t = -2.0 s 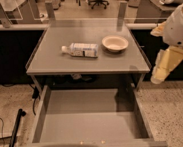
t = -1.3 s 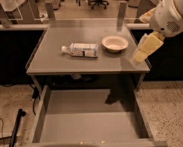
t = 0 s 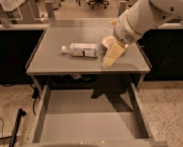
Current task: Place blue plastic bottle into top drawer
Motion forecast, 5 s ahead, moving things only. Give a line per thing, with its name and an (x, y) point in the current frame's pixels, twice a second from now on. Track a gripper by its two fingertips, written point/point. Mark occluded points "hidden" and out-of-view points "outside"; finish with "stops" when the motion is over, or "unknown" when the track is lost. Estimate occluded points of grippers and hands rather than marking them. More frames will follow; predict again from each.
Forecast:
clear plastic bottle with blue label: (81, 50) (81, 50) (81, 50) (81, 50) (81, 50) (81, 50) (81, 50) (81, 49) (82, 48) (83, 47) (87, 44)
robot gripper: (105, 67)/(109, 25) (97, 64)/(101, 26) (89, 61)/(93, 27) (86, 60)/(90, 29) (84, 61)/(89, 33) (84, 62)/(88, 38) (84, 58)/(87, 42) (84, 56)/(87, 44) (85, 55)/(88, 42) (86, 54)/(89, 41) (90, 52)/(93, 38)

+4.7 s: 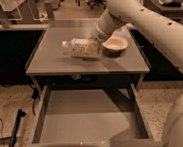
clear plastic bottle with blue label: (83, 46) (89, 43) (94, 46) (97, 63) (96, 73) (91, 83) (84, 104) (83, 113) stops
robot gripper: (86, 53)/(89, 40) (92, 51)/(95, 36) (98, 56)/(102, 37) (100, 73)/(103, 55) (99, 82)/(102, 65) (93, 92)/(96, 75) (87, 113)/(90, 97) (85, 121)/(88, 105) (83, 121)/(87, 106) (83, 121)/(88, 105) (83, 121)/(88, 104)

